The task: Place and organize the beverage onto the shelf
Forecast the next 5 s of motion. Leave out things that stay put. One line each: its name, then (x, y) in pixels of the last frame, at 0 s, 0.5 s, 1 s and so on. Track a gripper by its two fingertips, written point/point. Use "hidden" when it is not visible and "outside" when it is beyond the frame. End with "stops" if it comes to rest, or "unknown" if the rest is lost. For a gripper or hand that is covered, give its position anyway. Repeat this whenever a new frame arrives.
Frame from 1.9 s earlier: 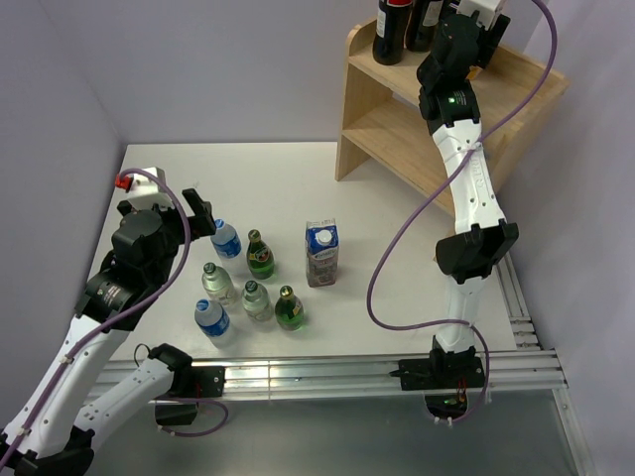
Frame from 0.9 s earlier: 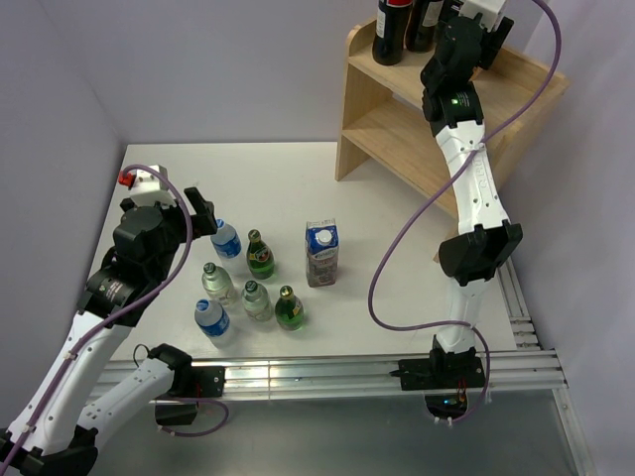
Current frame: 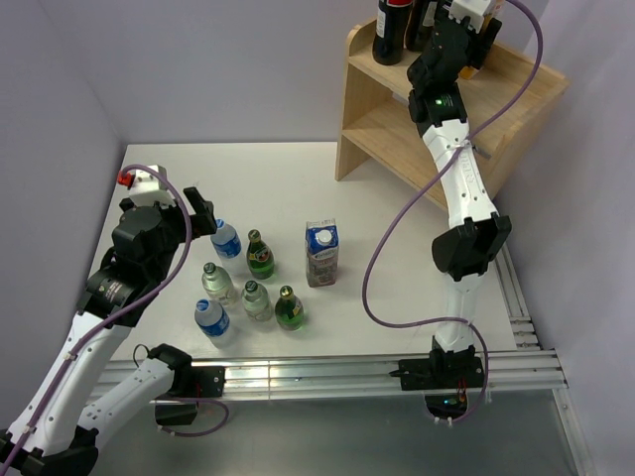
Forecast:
robot's left gripper: (170, 210)/(210, 203) (171, 210)/(211, 203) (172, 210)/(212, 204) (173, 209)/(212, 204) (172, 209)/(211, 203) (172, 209)/(212, 203) (199, 201)/(236, 197) (293, 222)/(331, 230) (304, 242)/(341, 247) (306, 242)/(332, 244) (308, 235)/(334, 244)
robot's right gripper: (463, 18)/(492, 33) (458, 19)/(492, 35) (450, 25)/(490, 39) (444, 33)/(485, 46) (439, 44)/(481, 55) (435, 56)/(478, 64) (380, 96)/(425, 87) (388, 186)/(425, 182) (410, 196)/(448, 195) (402, 203)/(439, 200) (391, 210)/(427, 206)

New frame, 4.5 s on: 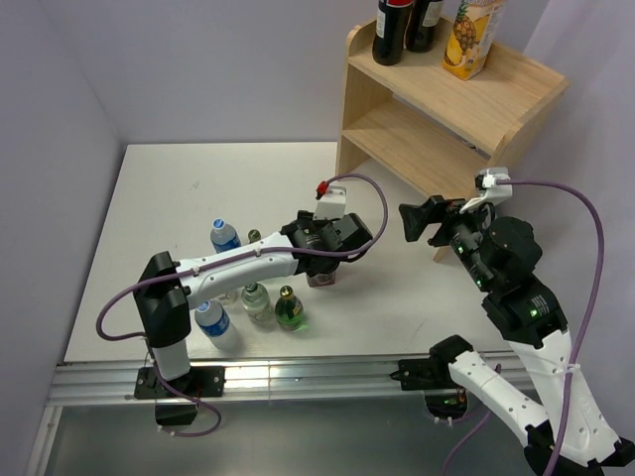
purple grape juice carton: (321, 254) (321, 251) (312, 220) (302, 253) (309, 267) (311, 257) (315, 234) (338, 176) (413, 80) (448, 51) (457, 47)
robot's left gripper: (306, 242)/(333, 244) (308, 233)/(334, 242) (295, 196)/(317, 213) (292, 229)/(299, 260) (306, 236)/(307, 267) (293, 243)/(295, 275) (243, 152)/(277, 190) (141, 144)/(191, 135) (136, 223)/(178, 208) (138, 236)/(178, 220) (141, 236)/(180, 220)
robot's right gripper: (401, 203)/(438, 201) (391, 211)/(426, 207) (359, 242)/(382, 217) (322, 262)/(323, 228) (309, 298)/(299, 264) (290, 306)/(284, 277) (277, 295)/(281, 271) (319, 198)/(348, 185) (402, 77)/(440, 82) (442, 36)/(477, 48) (444, 37)/(476, 50)

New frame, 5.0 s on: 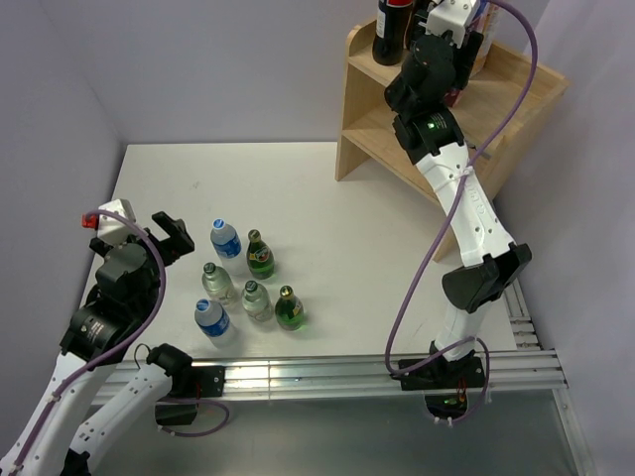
robot's left gripper: (141, 236)/(181, 220) (145, 234)/(184, 220) (147, 233)/(186, 219) (152, 231)/(191, 218) stops
robot's right gripper: (445, 37)/(476, 50) (449, 36)/(479, 53) (446, 34)/(474, 50) (442, 32)/(470, 48) (441, 31)/(470, 48) (442, 31)/(470, 47) (440, 29)/(471, 47) (439, 29)/(471, 49) (432, 36)/(468, 59) (428, 46)/(464, 68) (425, 48)/(462, 69)

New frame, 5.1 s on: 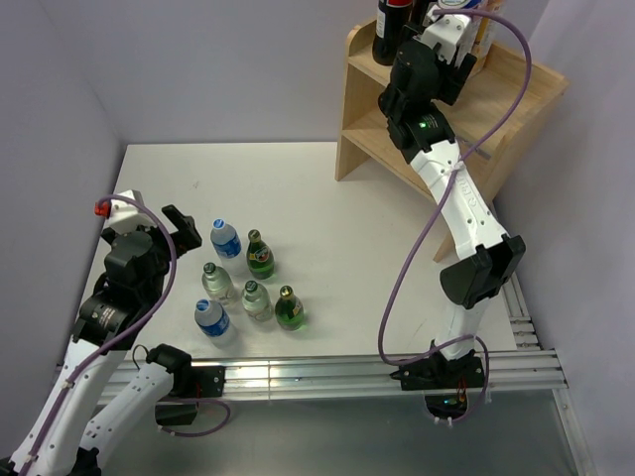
clear plastic bottle with blue label: (228, 248) (228, 248) (228, 248) (228, 248) (228, 248) (228, 248) (228, 248) (222, 247) (205, 220) (206, 220) (224, 256)
robot's left gripper: (152, 231)/(191, 218) (153, 231)/(191, 218) (151, 231)/(189, 217) (150, 232)/(188, 217) (170, 227)/(207, 215) (189, 233)/(225, 224) (201, 235)/(227, 229) (208, 229)/(220, 226) (191, 199)/(204, 197) (156, 190)/(171, 189) (214, 220)/(223, 228)
robot's right gripper: (424, 51)/(461, 71) (419, 63)/(457, 80) (417, 66)/(459, 82) (384, 94)/(429, 91) (347, 194)/(376, 183) (350, 219)/(376, 207) (348, 240)/(370, 224) (343, 244)/(363, 227) (311, 228)/(327, 211) (250, 232)/(263, 201) (228, 272)/(235, 237)

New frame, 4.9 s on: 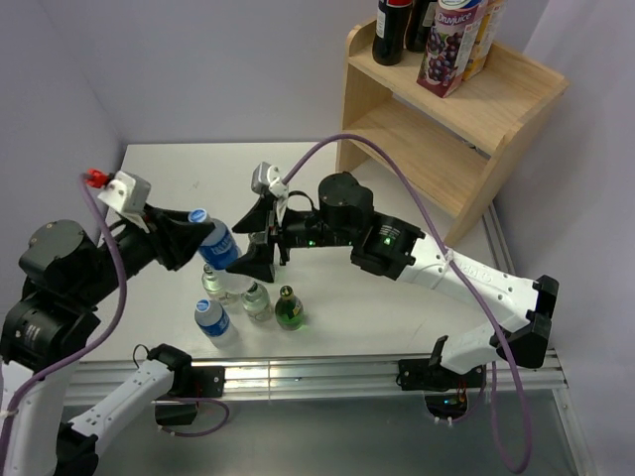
clear plastic bottle with blue label: (221, 252) (233, 267) (234, 266) (240, 264) (265, 244) (367, 167) (469, 88) (487, 67) (508, 52) (519, 49) (528, 48)
robot's left gripper: (203, 215)/(213, 222) (228, 229)/(234, 241) (233, 225)/(238, 238) (236, 220)/(240, 233) (197, 162)/(225, 195) (142, 170)/(181, 161) (162, 220)/(201, 210) (154, 226)/(193, 215) stops
robot's right gripper: (226, 266)/(233, 229) (229, 287)/(238, 255) (223, 287)/(232, 255) (223, 284)/(231, 255) (229, 277)/(239, 250) (326, 171)/(354, 157) (473, 61)/(509, 70) (483, 43)/(516, 50) (492, 53)/(524, 57) (504, 50)/(535, 54) (511, 46)/(543, 51)

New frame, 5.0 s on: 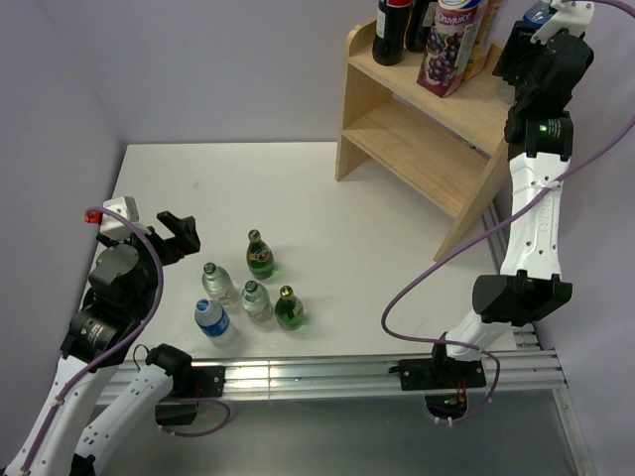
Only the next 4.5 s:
robot's left gripper: (154, 228)/(192, 217) (154, 228)/(193, 217) (155, 228)/(194, 217) (156, 228)/(195, 215) (145, 245)/(180, 221) (168, 271)/(208, 259) (185, 306)/(222, 298) (191, 315)/(222, 310) (196, 302)/(213, 299) (196, 307)/(215, 304)
robot's right gripper: (511, 46)/(543, 51) (510, 46)/(548, 52) (512, 40)/(558, 48) (512, 42)/(561, 54) (430, 121)/(472, 126) (398, 167)/(437, 167) (392, 186)/(429, 182) (387, 188)/(423, 182) stops

